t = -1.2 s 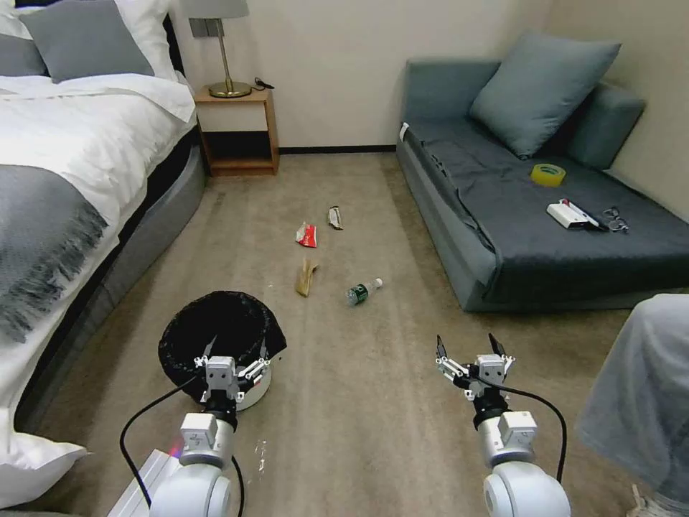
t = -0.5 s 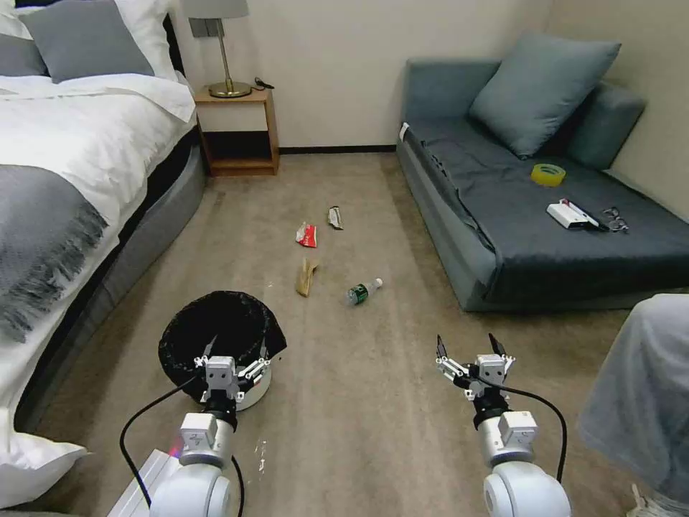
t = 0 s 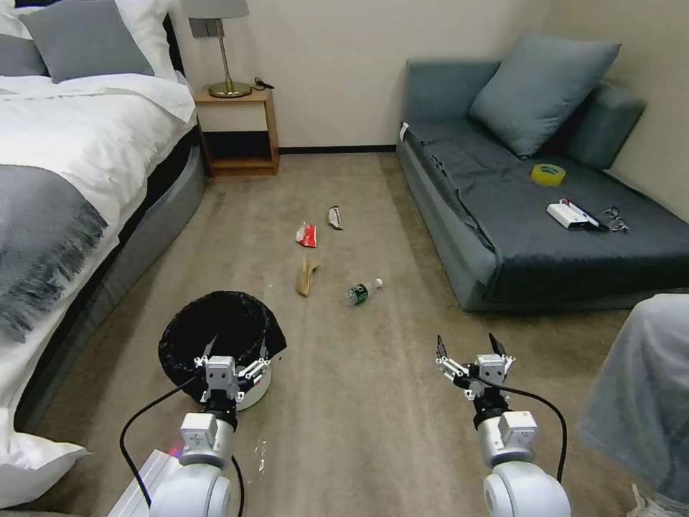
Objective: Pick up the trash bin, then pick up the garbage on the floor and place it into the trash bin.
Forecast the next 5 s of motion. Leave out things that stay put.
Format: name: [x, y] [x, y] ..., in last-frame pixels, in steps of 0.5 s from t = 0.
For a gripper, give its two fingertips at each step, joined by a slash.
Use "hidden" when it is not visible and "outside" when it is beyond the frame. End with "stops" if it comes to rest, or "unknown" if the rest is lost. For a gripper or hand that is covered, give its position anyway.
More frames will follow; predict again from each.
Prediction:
trash bin with black liner: [222, 351] [222, 351] [222, 351] [222, 351] [222, 351] [222, 351] [222, 352] [209, 351] [178, 349] [174, 364] [172, 367]
plastic bottle with green label: [363, 292] [363, 292] [363, 292] [363, 292] [363, 292] [363, 292] [363, 292] [363, 292] [363, 292] [363, 292] [365, 313]
brown paper wrapper: [306, 277] [306, 277] [306, 277] [306, 277] [306, 277] [306, 277] [306, 277] [306, 277] [306, 277] [306, 277] [304, 296]
robot's left gripper: [217, 341]/[265, 343] [211, 341]/[262, 342] [171, 351]/[225, 343] [119, 364]/[172, 341] [148, 359]/[189, 335] [166, 365]/[193, 345] [174, 364]/[180, 359] [166, 357]/[167, 356] [120, 351]/[121, 350] [114, 367]/[116, 366] [110, 370]/[111, 370]
robot's right gripper: [490, 338]/[440, 340] [494, 333]/[444, 334] [548, 296]/[487, 289] [550, 297]/[489, 291] [547, 298]/[487, 292] [550, 297]/[491, 290] [544, 298]/[485, 291] [543, 290]/[485, 282] [554, 273]/[495, 263] [551, 269]/[491, 263] [558, 270]/[497, 265]

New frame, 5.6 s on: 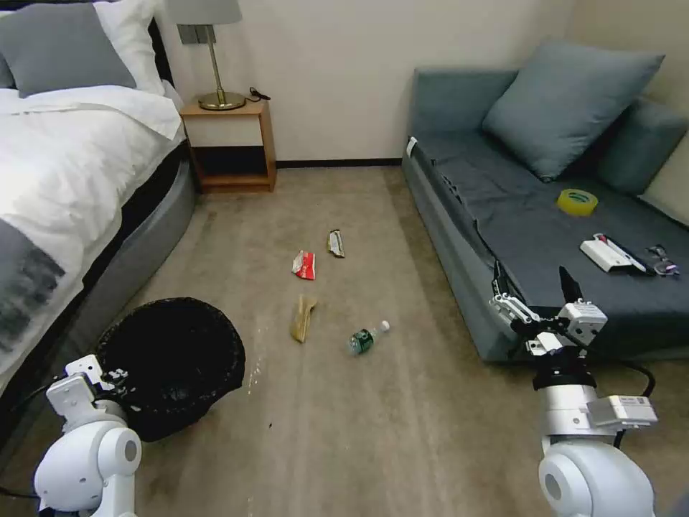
trash bin with black liner: [170, 369] [167, 366] [166, 364] [165, 362] [162, 367] [168, 367] [175, 365] [175, 363] [176, 361] [185, 363] [199, 366]
plastic bottle with green label: [367, 338] [368, 380] [370, 413] [370, 413] [370, 413] [370, 413] [370, 413] [370, 413] [371, 413] [354, 349] [243, 311]
brown paper wrapper: [303, 319] [297, 357] [294, 385] stops
red and white wrapper: [305, 265] [300, 290] [297, 310] stops
robot's left gripper: [108, 371]/[110, 370] [106, 370]/[108, 370] [106, 369]/[107, 368] [105, 367]/[107, 366] [102, 372]/[103, 371] [111, 370]/[113, 369] [120, 367]/[121, 366] [117, 367]/[119, 366] [118, 366]/[119, 365] [126, 365]/[128, 364] [144, 368]/[145, 368]
robot's right gripper: [560, 272]/[498, 268] [556, 270]/[494, 267] [529, 265]/[471, 264] [431, 264]/[387, 289] [353, 339]/[346, 382] [365, 396]/[374, 438] [366, 393]/[373, 432] [354, 404]/[359, 435] [355, 417]/[357, 428] [348, 345]/[347, 349] [246, 292]/[242, 296]

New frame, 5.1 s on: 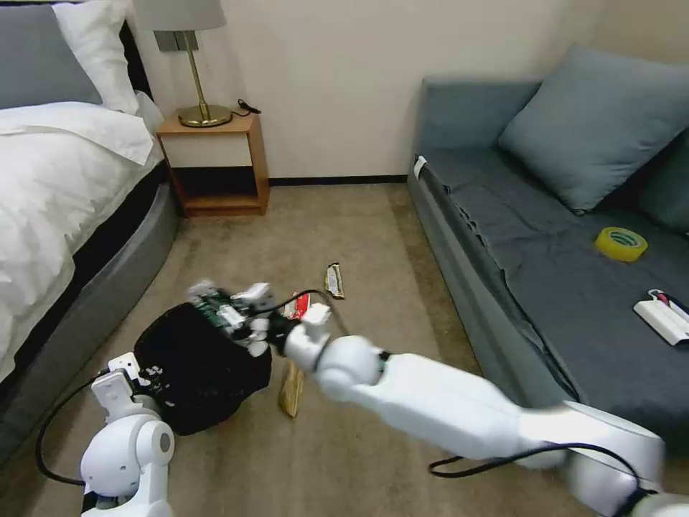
trash bin with black liner: [201, 367] [202, 365] [203, 362] [205, 360] [202, 362] [199, 365] [197, 365] [196, 366] [194, 367] [189, 370] [187, 373]
plastic bottle with green label: [216, 306] [214, 327] [211, 348] [209, 369] [206, 371] [203, 372] [201, 373] [200, 373] [199, 375] [194, 378] [192, 380]
brown paper wrapper: [294, 385] [294, 385] [294, 385] [294, 385] [294, 385] [294, 385] [291, 409] [288, 433] [286, 444] stops
red and white wrapper: [297, 310] [297, 310] [297, 310] [297, 310] [297, 310] [297, 310] [295, 325] [292, 341] [291, 348] stops
robot's left gripper: [146, 368]/[147, 367] [156, 367]/[157, 366] [157, 365]/[158, 365] [150, 362]/[151, 362] [147, 364]/[149, 363] [142, 367]/[143, 367] [138, 369]/[140, 368] [138, 369]/[140, 368] [136, 373]/[138, 373] [128, 378]/[130, 377] [127, 379]/[129, 378]
robot's right gripper: [217, 292]/[212, 296] [199, 326]/[194, 331] [208, 310]/[183, 333] [314, 223]/[271, 248] [497, 226]/[440, 228] [475, 279]/[418, 280] [461, 280]/[405, 284] [451, 278]/[397, 282] [376, 305]/[333, 312] [335, 345]/[298, 360] [310, 398]/[277, 423]

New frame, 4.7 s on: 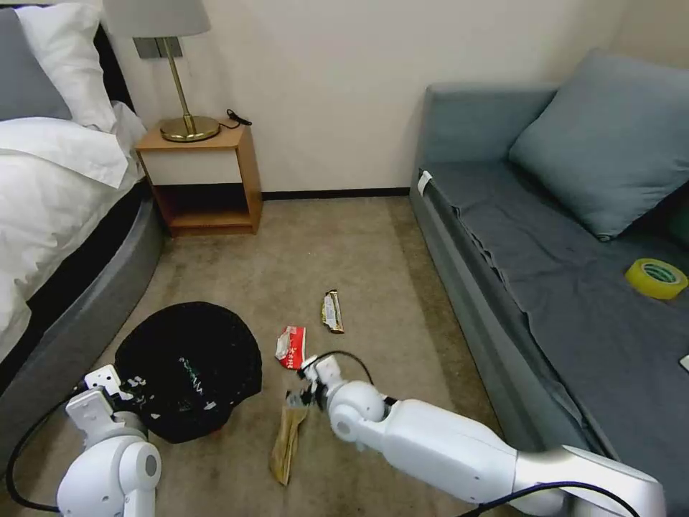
brown paper wrapper: [286, 444] [285, 445] [283, 447] [285, 440] [298, 400] [311, 360] [303, 321] [227, 303] [223, 354] [220, 384] [219, 383]
robot's right gripper: [326, 369]/[291, 388] [307, 409]/[276, 437] [304, 426]/[274, 456] [293, 434]/[273, 456] [285, 439]/[281, 443] [284, 421]/[284, 421] [326, 324]/[326, 324] [219, 314]/[219, 314] [217, 347]/[209, 352] [241, 302]/[206, 322] [423, 204]/[369, 217]

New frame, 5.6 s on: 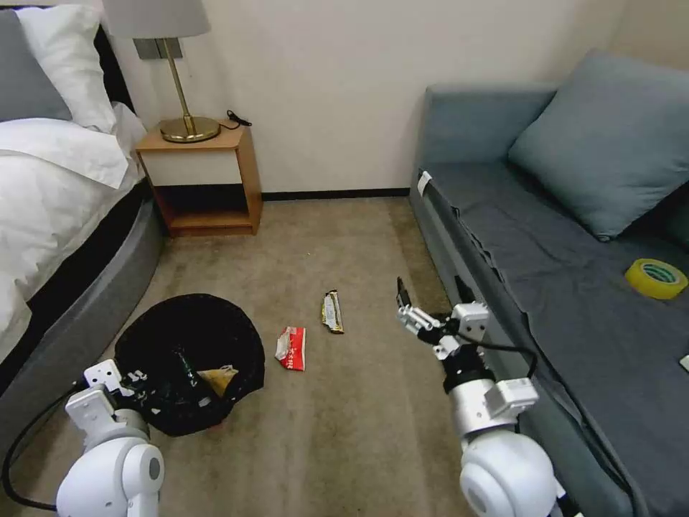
plastic bottle with green label: [188, 373] [188, 373] [187, 373] [186, 373] [185, 373] [181, 375] [177, 378] stops
red and white wrapper: [291, 348] [288, 370] [286, 389] [284, 406] [282, 424] [282, 428] [282, 428] [282, 428] [277, 425] [272, 422] [263, 345]
robot's left gripper: [128, 369]/[129, 368] [124, 370]/[126, 369] [123, 371]/[125, 370] [122, 371]/[123, 370] [119, 371]/[120, 370] [116, 373]/[118, 372] stops
robot's right gripper: [455, 281]/[400, 284] [444, 289]/[390, 293] [438, 288]/[385, 294] [427, 287]/[375, 294] [376, 278]/[332, 284] [305, 344]/[267, 360] [285, 421]/[251, 451] [288, 417]/[260, 442] [284, 422]/[270, 435] [279, 428]/[279, 428] [299, 352]/[299, 352]

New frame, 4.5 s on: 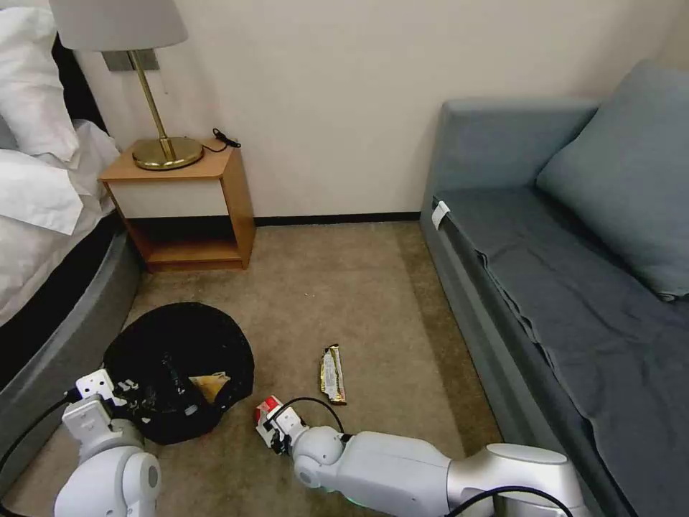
trash bin with black liner: [178, 373] [183, 374] [188, 375] [190, 372] [190, 371] [190, 368] [188, 363] [186, 364] [184, 365] [183, 362] [181, 360]
brown paper wrapper: [209, 387] [214, 388] [219, 389] hidden [222, 381] [222, 380] [221, 376] [219, 376] [217, 377] stops
red and white wrapper: [272, 422] [263, 345] [253, 267] [189, 339] [178, 382] [177, 387] [175, 382] [173, 382] [172, 383] [170, 382] [168, 379]
robot's left gripper: [116, 379]/[118, 378] [119, 377]/[120, 377] [130, 378]/[131, 377] [130, 375]/[131, 374] [131, 374]/[132, 373] [130, 372]/[132, 371] [126, 367]/[127, 366] [125, 369]/[127, 368] [122, 370]/[124, 369] stops
robot's right gripper: [279, 428]/[279, 428] [299, 352]/[299, 352] [255, 279]/[255, 279] [192, 357]/[191, 357] [216, 345]/[193, 356] [295, 262]/[250, 277] [419, 250]/[369, 259] [429, 293]/[375, 300] [427, 294]/[374, 302] [420, 283]/[370, 288] [353, 299]/[315, 303]

